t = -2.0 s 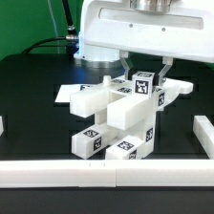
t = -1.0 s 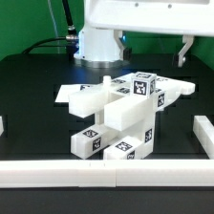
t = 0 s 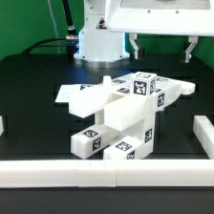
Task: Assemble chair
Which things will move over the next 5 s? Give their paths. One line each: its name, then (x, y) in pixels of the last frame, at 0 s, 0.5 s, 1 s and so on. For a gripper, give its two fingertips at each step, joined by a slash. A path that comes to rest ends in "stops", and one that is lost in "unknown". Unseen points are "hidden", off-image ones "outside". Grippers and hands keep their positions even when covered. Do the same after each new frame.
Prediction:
white tagged cube nut: (156, 104) (156, 104) (156, 104) (156, 104) (156, 104) (156, 104) (156, 104) (156, 104) (156, 104) (155, 45) (153, 44)
gripper: (144, 58)/(181, 61) (155, 57)/(188, 60) (155, 64)/(186, 66) (148, 80)/(179, 83) (147, 82)/(178, 85) (140, 92)/(170, 96) (141, 99)/(171, 103) (146, 101)/(164, 104) (149, 101)/(162, 103) (156, 64)/(169, 65) (145, 44)/(160, 44)

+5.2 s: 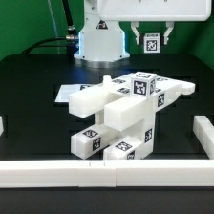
white tagged cube nut: (152, 43) (136, 45) (121, 47) (112, 52) (109, 58) (106, 63) (106, 66) (106, 68) (106, 69) (107, 72) (105, 74)
gripper: (144, 44)/(159, 44) (123, 44)/(141, 43) (113, 48)/(130, 47) (103, 51)/(122, 49) (96, 60)/(114, 59) (95, 64)/(113, 63) (96, 69)/(114, 68) (96, 70)/(114, 69) (96, 70)/(114, 69) (98, 72)/(115, 71) (95, 76)/(112, 75)

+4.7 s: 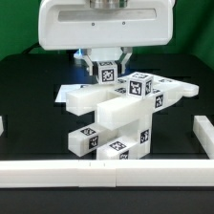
white tagged cube nut: (107, 73) (104, 74) stops
gripper: (97, 74)/(114, 73) (93, 76)/(111, 75) (93, 76)/(111, 75) (93, 76)/(111, 76) (94, 75)/(111, 77) (95, 74)/(109, 78) (95, 73)/(110, 80) (86, 73)/(121, 80) (83, 75)/(123, 77) (83, 78)/(122, 75) (88, 78)/(111, 75)

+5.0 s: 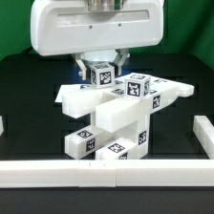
gripper: (88, 78)/(111, 75) (91, 77)/(108, 76) (90, 76)/(108, 78) (92, 75)/(107, 79) (88, 74)/(113, 81) (83, 75)/(123, 78) (81, 78)/(121, 76) (80, 80)/(117, 75) (90, 79)/(107, 77) (90, 78)/(108, 78) (92, 77)/(107, 80)

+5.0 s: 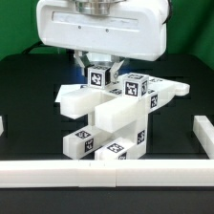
gripper: (92, 77)/(107, 80) (93, 76)/(107, 80) (82, 76)/(120, 80) (80, 80)/(120, 77) (79, 81)/(115, 75) (88, 80)/(104, 77) (88, 79)/(104, 77) (88, 78)/(105, 80) (89, 78)/(106, 80) (78, 77)/(118, 79) (77, 80)/(114, 76)

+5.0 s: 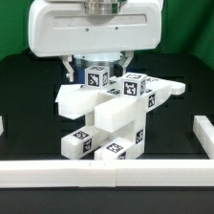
white chair assembly: (118, 113) (118, 113) (117, 113) (116, 112) (116, 112) (116, 112) (117, 112) (117, 112) (117, 112) (115, 112) (113, 115)
white tagged cube nut: (133, 86) (133, 86) (133, 86) (132, 85) (133, 85) (133, 85) (133, 85) (133, 85) (133, 85) (131, 85) (118, 89)
gripper: (77, 80)/(114, 76) (77, 81)/(107, 74) (82, 80)/(100, 75) (84, 79)/(99, 77) (86, 76)/(104, 78) (86, 75)/(108, 79) (75, 76)/(116, 77) (76, 80)/(109, 73) (77, 81)/(102, 72) (80, 80)/(98, 73) (83, 77)/(99, 75)

